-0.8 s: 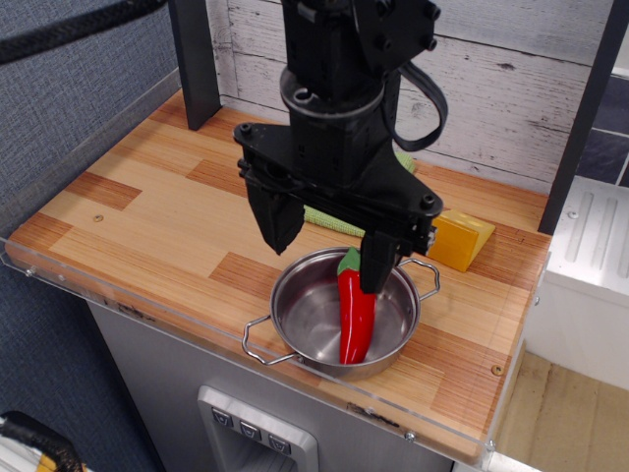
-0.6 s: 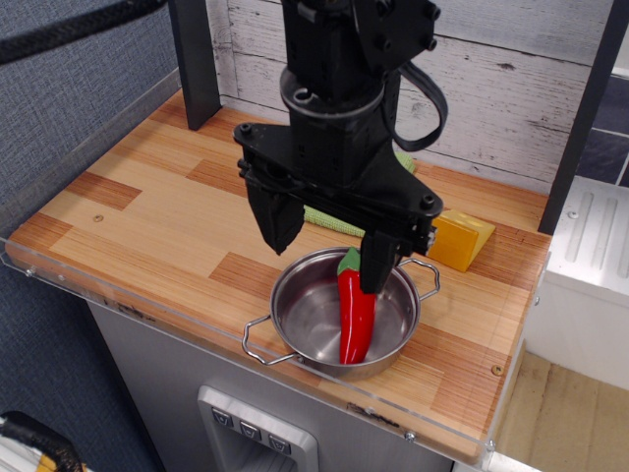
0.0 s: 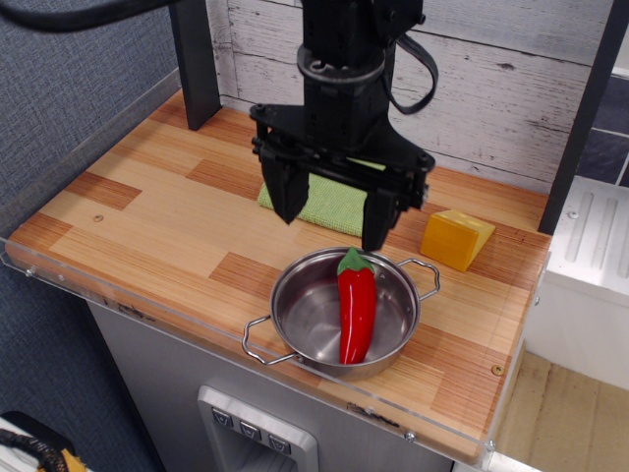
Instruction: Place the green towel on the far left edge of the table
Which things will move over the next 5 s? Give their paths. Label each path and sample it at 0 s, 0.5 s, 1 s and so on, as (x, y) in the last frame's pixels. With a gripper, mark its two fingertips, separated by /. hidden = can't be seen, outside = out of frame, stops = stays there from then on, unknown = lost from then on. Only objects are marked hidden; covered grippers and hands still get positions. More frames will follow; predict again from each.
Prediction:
green towel: (337, 186) (334, 186) (320, 188) (305, 191) (291, 193) (219, 207) (156, 220) (109, 230) (86, 237) (89, 236) (94, 234)
black robot gripper: (288, 222)/(371, 251) (300, 187)/(366, 204) (303, 191)/(349, 204) (305, 195)/(332, 203) (308, 200)/(316, 203) (233, 213)/(241, 215) (169, 224)/(178, 227) (122, 236)/(131, 239) (94, 246)/(104, 251) (92, 235)/(107, 240) (88, 218)/(112, 223)

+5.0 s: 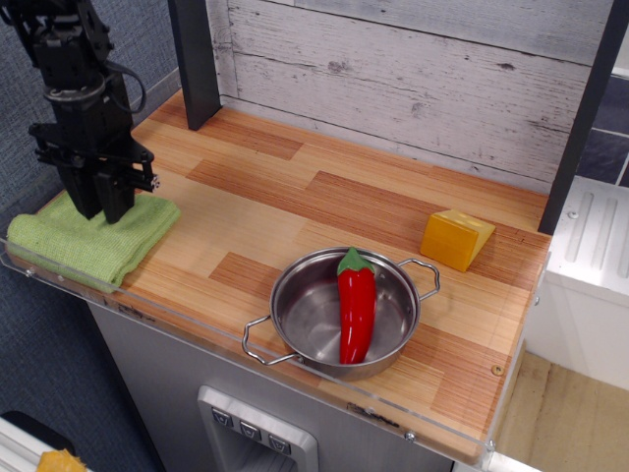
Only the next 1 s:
black robot gripper: (88, 218)/(112, 223) (85, 181)/(142, 196) (144, 144)/(208, 161)

